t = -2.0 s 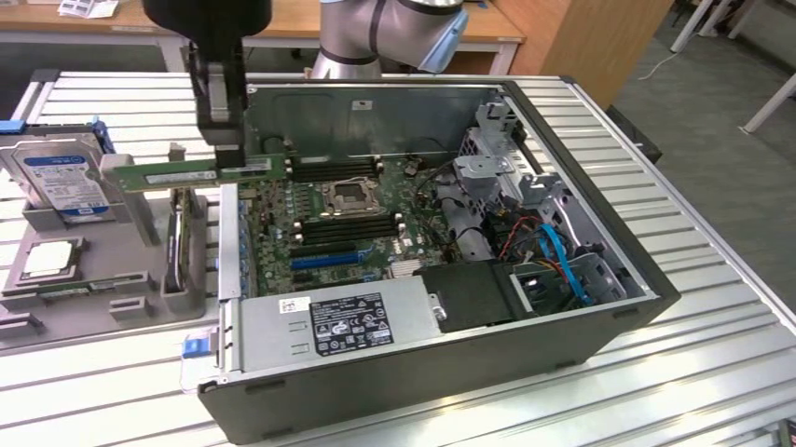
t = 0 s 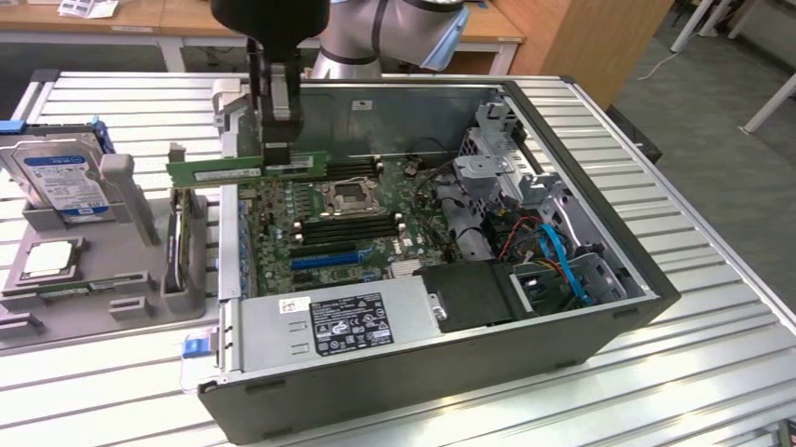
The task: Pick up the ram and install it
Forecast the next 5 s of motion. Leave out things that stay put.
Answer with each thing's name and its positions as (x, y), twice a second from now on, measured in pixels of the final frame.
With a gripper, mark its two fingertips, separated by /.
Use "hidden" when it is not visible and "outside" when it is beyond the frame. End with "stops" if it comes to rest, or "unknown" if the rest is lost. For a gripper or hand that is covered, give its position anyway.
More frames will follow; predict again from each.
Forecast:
green RAM stick: (249, 169) (260, 169) (271, 168) (281, 168) (291, 167) (301, 166) (311, 166) (320, 166) (329, 166) (338, 165) (346, 164)
black robot gripper: (276, 165)/(276, 160) (288, 164)/(287, 159) (298, 164)/(297, 159) (309, 163)/(308, 158) (319, 162)/(318, 157) (330, 161)/(328, 156) (339, 161)/(338, 156) (348, 160)/(347, 155) (358, 160)/(356, 155) (367, 159)/(366, 154) (376, 159)/(375, 154)

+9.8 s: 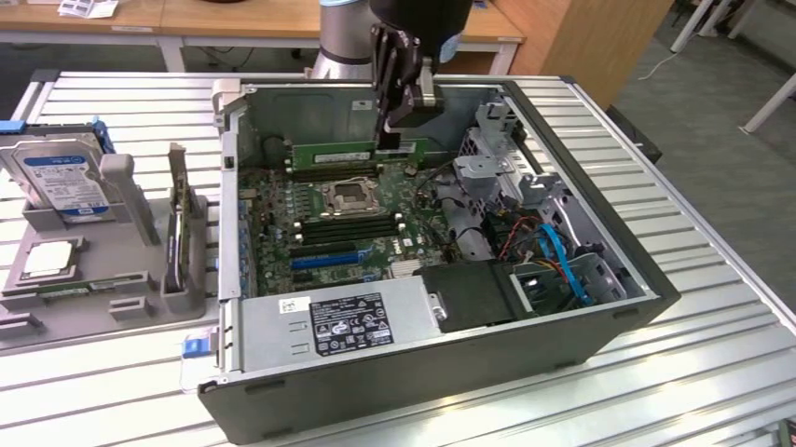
green RAM stick: (359, 154) (358, 150) (357, 147) (356, 142) (355, 138) (352, 133) (351, 127) (349, 123) (348, 119) stops
black robot gripper: (389, 149)/(388, 144) (387, 145)/(386, 140) (386, 140)/(384, 135) (384, 136)/(383, 131) (382, 132)/(381, 127) (380, 127)/(379, 122) (378, 122)/(377, 117) (376, 118)/(375, 113) (376, 114)/(374, 109) stops

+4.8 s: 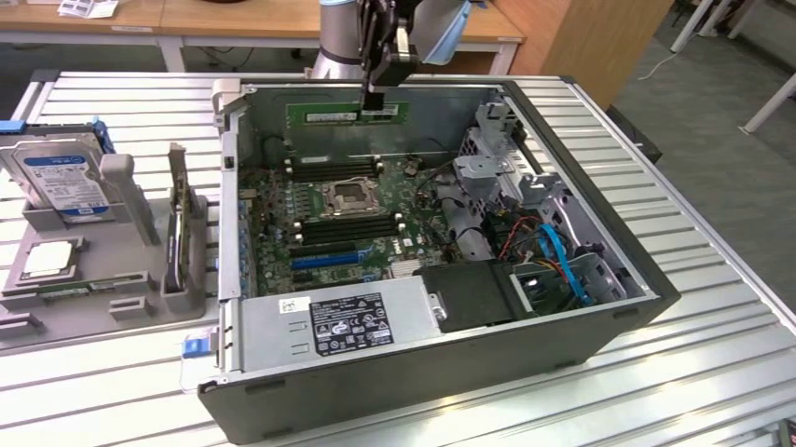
green RAM stick: (347, 115) (346, 114) (346, 112) (346, 112) (346, 115) (346, 120) (346, 124) (345, 128) (345, 132) (344, 136) (343, 140)
black robot gripper: (373, 109)/(372, 106) (373, 108)/(371, 104) (372, 107)/(371, 103) (372, 108)/(371, 104) (372, 110)/(370, 106) (371, 115)/(369, 112) (371, 119)/(369, 116) (370, 123)/(369, 120) (370, 127)/(368, 124) (369, 131)/(368, 128) (368, 135)/(367, 132)

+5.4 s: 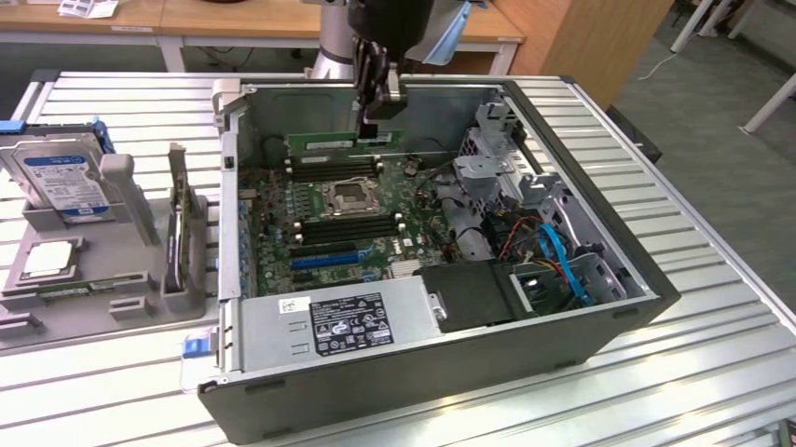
green RAM stick: (343, 143) (343, 146) (343, 150) (343, 153) (343, 155) (343, 158) stops
black robot gripper: (368, 138)/(367, 134) (368, 141)/(367, 138) (368, 145)/(366, 141) (367, 148)/(366, 144) (367, 150)/(366, 147) (366, 153)/(365, 149) stops

